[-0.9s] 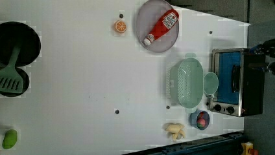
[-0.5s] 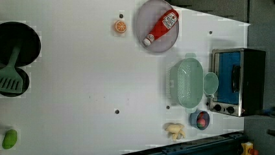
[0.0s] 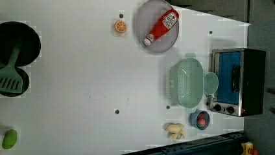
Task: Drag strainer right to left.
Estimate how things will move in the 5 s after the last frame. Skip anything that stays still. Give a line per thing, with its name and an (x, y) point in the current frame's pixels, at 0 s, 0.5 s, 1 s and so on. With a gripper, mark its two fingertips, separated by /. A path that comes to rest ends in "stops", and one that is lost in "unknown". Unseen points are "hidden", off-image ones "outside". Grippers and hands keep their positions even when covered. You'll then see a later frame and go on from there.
green oval strainer: (187, 83) (187, 83) (187, 83) (187, 83) (179, 82) (172, 82) (161, 85) (147, 88) (130, 89) (118, 89) (112, 86)
black two-finger gripper: (266, 90)/(269, 109) (197, 77)/(203, 96) (179, 78)/(184, 95) (178, 75)/(179, 94) (170, 75)/(171, 93) (162, 76)/(164, 94) (150, 77)/(151, 97) (134, 79)/(135, 100) (114, 80)/(115, 100) (100, 80)/(101, 101) (94, 75)/(95, 98)

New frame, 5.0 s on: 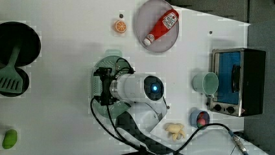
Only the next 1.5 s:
black two-finger gripper: (94, 75)/(95, 98) (95, 77)/(97, 99) (149, 61)/(153, 86) (188, 49)/(193, 76)

